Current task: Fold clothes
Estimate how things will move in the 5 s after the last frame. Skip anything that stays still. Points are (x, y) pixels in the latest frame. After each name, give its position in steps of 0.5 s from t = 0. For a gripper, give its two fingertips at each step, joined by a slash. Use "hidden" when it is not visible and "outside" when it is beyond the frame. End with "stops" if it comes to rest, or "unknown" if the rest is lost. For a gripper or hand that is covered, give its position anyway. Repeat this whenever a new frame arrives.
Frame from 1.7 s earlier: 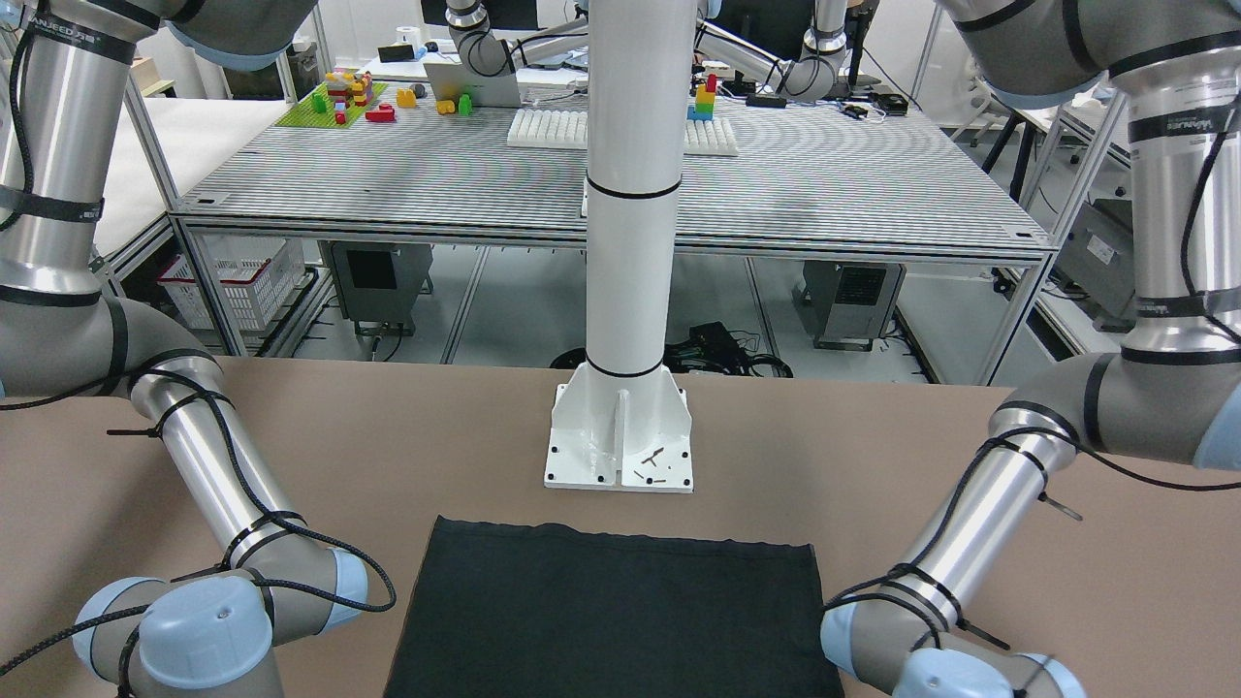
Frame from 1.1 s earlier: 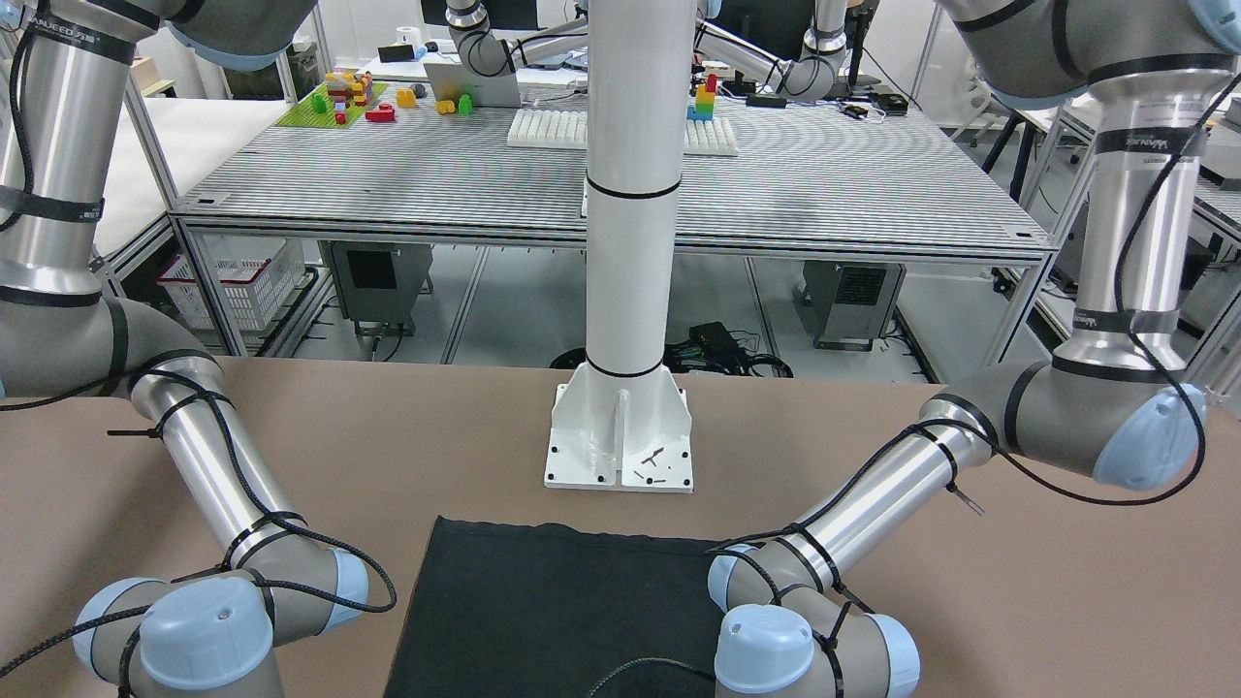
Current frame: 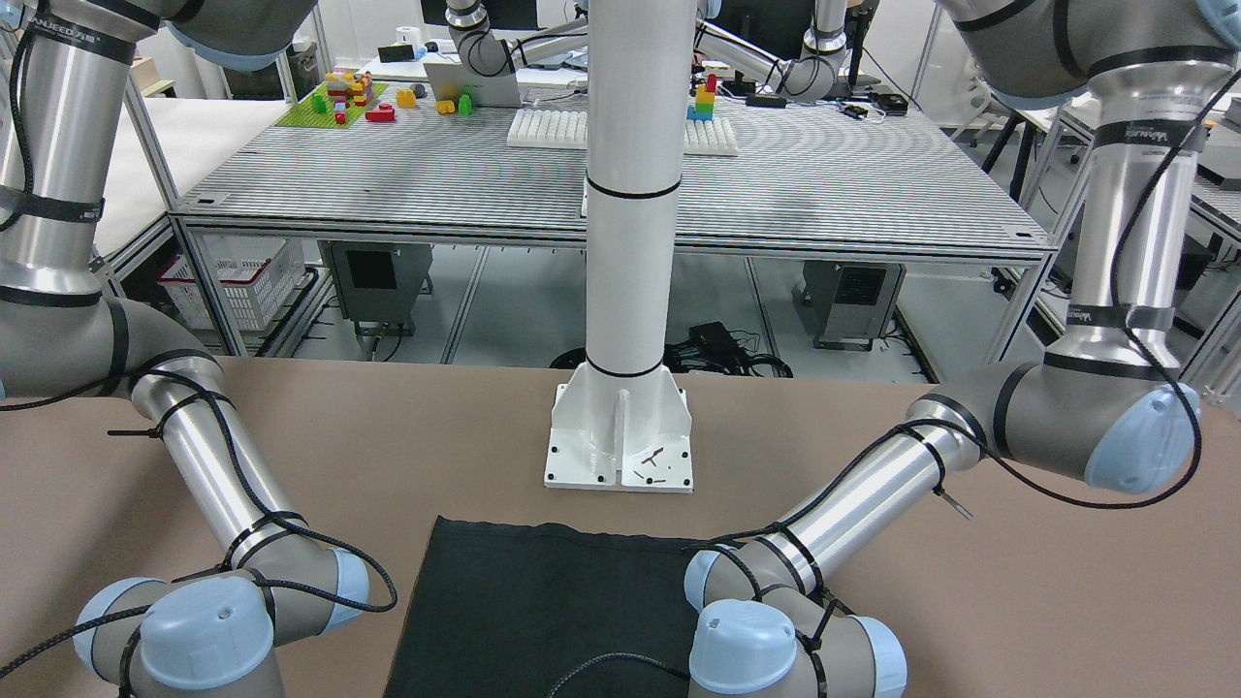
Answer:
left gripper: outside outside outside outside (429, 551)/(369, 563) (471, 518)/(416, 531) (469, 518)/(417, 531) (461, 524)/(434, 531) (454, 529)/(448, 531) stops
right gripper: outside outside outside outside (847, 624)/(911, 646) (857, 617)/(920, 638) (853, 615)/(915, 634) (845, 614)/(907, 633) (835, 610)/(896, 629) (814, 588)/(872, 607) (793, 567)/(848, 585)

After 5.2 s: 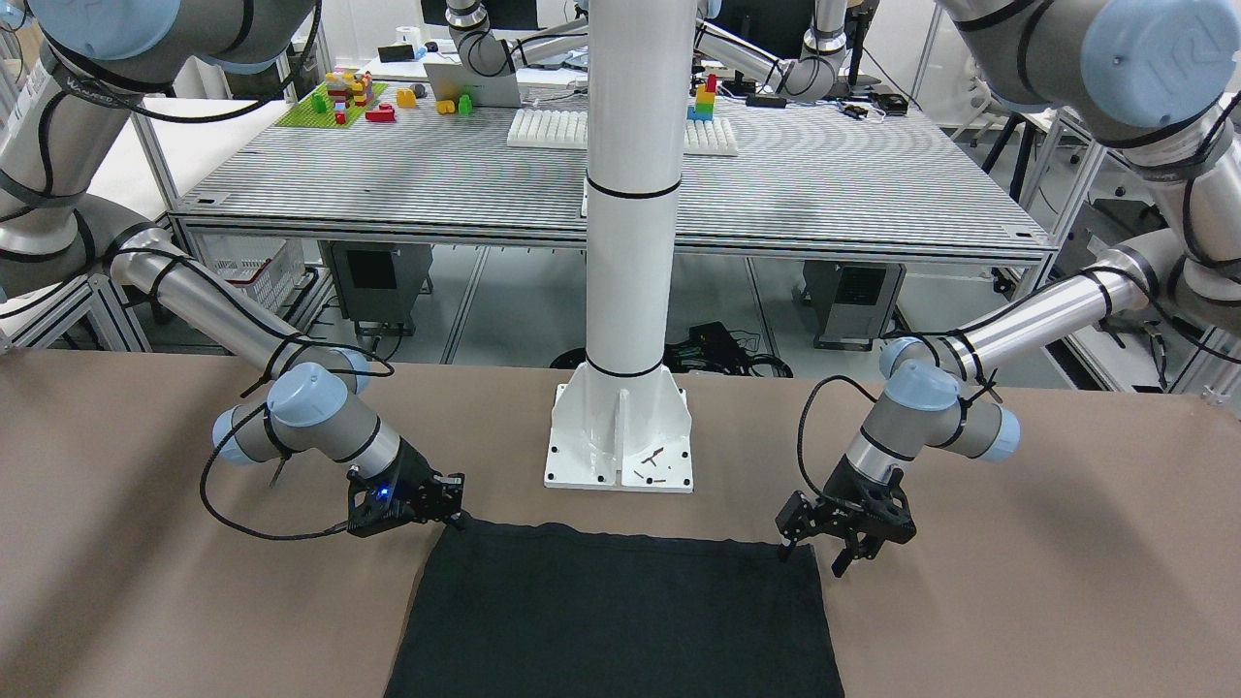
black T-shirt: (617, 618) (617, 618) (617, 618) (615, 617) (613, 615) (607, 599) (602, 583) (596, 567) (596, 585) (597, 611) (596, 634)
left gripper: (462, 522)/(456, 523) (462, 522)/(456, 523) (462, 522)/(456, 523) (462, 514)/(456, 517) (463, 503)/(458, 507) (456, 479)/(451, 484) (448, 455)/(443, 461) (439, 430)/(436, 438) (418, 467)/(413, 475) (395, 514)/(388, 523) (365, 568)/(357, 578)
right gripper: (783, 556)/(836, 574) (790, 559)/(824, 571) (796, 561)/(811, 567) (788, 547)/(794, 551) (769, 521)/(775, 527) (766, 501)/(771, 507) (764, 481)/(769, 486) (762, 461)/(766, 466) (786, 506)/(792, 514) (815, 563)/(822, 574) (838, 607)/(845, 620)

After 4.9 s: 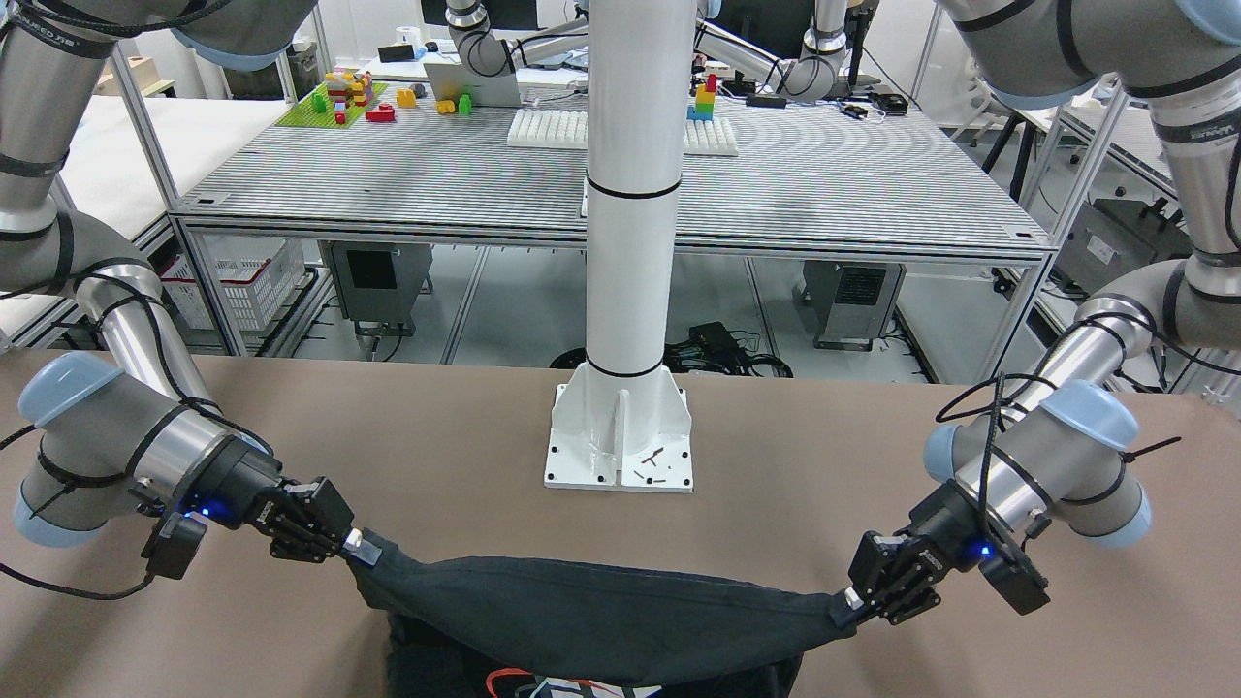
black T-shirt: (597, 630) (590, 649) stops
left gripper: (376, 551)/(368, 560) (327, 629)/(318, 639) (314, 670)/(302, 678) (327, 682)/(312, 688) (341, 687)/(321, 691) (358, 661)/(325, 665) (380, 635)/(339, 639) (417, 611)/(381, 616) (413, 591)/(395, 597) (408, 580)/(395, 586) (410, 581)/(385, 586)

